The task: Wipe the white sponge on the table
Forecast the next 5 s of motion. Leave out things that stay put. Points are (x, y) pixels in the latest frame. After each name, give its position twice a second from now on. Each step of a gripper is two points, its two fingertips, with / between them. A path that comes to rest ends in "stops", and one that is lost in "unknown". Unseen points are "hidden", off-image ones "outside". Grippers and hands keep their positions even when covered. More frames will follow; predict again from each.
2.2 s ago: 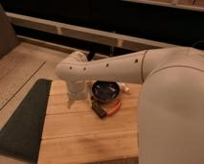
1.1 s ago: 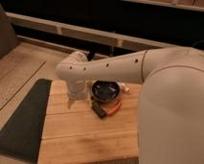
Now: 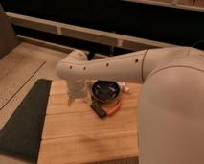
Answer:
robot's right gripper: (71, 105)/(91, 102) (74, 94)/(92, 89) (81, 90)/(98, 86) (77, 86)/(92, 80) (71, 85)/(86, 79) (64, 91)/(77, 83) (64, 96)/(75, 87) (68, 98)/(79, 89) (69, 98)/(81, 89) (72, 97)/(84, 88) (72, 100)/(84, 92)

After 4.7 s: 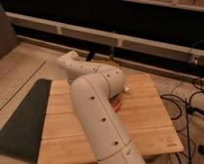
dark rectangular block: hidden hidden hidden hidden hidden hidden (98, 110) (98, 110) hidden hidden (95, 108)
robot's right gripper: (73, 98)/(85, 89) (73, 99)/(83, 92) (76, 92)/(77, 91) (67, 94)/(68, 93) (70, 99)/(71, 98) (79, 97)/(80, 96) (78, 88)/(79, 87) (69, 92)/(70, 91) (66, 98)/(67, 97) (76, 99)/(77, 98) (83, 92)/(84, 92)

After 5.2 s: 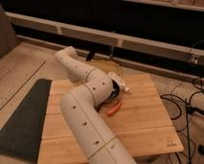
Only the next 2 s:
robot's right gripper: (82, 91)/(82, 90) (74, 91)/(76, 90) (73, 93)/(78, 89) (68, 95)/(82, 86) (68, 96)/(82, 85)

